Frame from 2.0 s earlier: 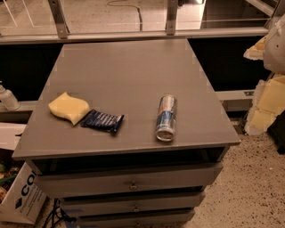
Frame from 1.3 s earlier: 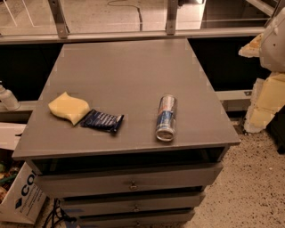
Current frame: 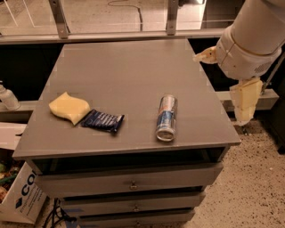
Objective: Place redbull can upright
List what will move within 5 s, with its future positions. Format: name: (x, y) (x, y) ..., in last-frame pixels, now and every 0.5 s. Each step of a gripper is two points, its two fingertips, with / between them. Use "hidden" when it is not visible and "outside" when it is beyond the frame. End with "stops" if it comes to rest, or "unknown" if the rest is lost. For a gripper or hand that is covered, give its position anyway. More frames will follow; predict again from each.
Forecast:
robot gripper with yellow fingers: (194, 59)/(240, 124) (194, 55)/(242, 120) (194, 52)/(243, 117) (187, 57)/(241, 116) (181, 62)/(239, 115) (173, 66)/(235, 115) (165, 68)/(227, 117) (152, 72)/(216, 115) (142, 77)/(207, 112) (139, 82)/(204, 109) (137, 87)/(201, 110)

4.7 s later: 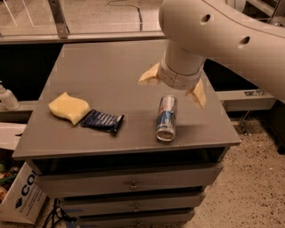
blue and silver Red Bull can: (167, 118) (167, 118) (167, 118) (167, 118) (169, 119) (173, 120) (173, 114) (172, 109) (175, 109) (177, 104) (179, 90)
robot gripper with yellow fingers: (138, 83)/(203, 109) (137, 89)/(200, 110) (137, 94)/(200, 113) (144, 103)/(199, 118) (157, 113)/(190, 120) (162, 113)/(187, 118) (162, 106)/(185, 111) (162, 99)/(184, 105) (164, 99)/(187, 105) (166, 95)/(189, 100) (167, 82)/(190, 87)

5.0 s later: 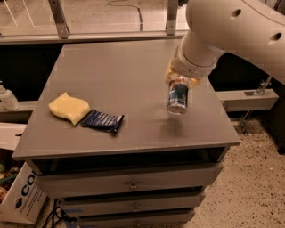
blue and silver Red Bull can: (179, 90) (175, 80) (170, 74) (166, 70) (165, 67) (161, 62) (158, 60) (158, 59) (157, 58) (157, 55) (157, 52)
robot gripper with yellow fingers: (167, 82)/(190, 87) (163, 72)/(186, 77) (158, 64)/(180, 70) (154, 60)/(176, 66) (153, 57)/(174, 64) (150, 51)/(170, 58) (147, 48)/(166, 54) (147, 47)/(166, 53) (147, 46)/(164, 49) (147, 45)/(162, 45) (145, 45)/(160, 40)

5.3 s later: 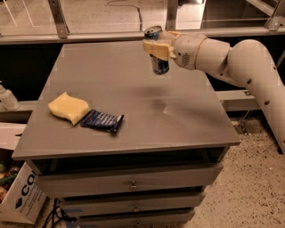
blue and silver Red Bull can: (157, 50) (156, 52) (160, 57) (167, 63) (169, 69) (171, 73) stops
robot gripper with yellow fingers: (143, 45)/(159, 37) (143, 48)/(159, 38) (148, 54)/(163, 42) (155, 60)/(170, 49) (158, 65)/(174, 55) (160, 67)/(177, 60) (162, 68)/(179, 61) (160, 70)/(181, 59) (156, 77)/(187, 55) (159, 78)/(196, 45) (173, 70)/(206, 32)

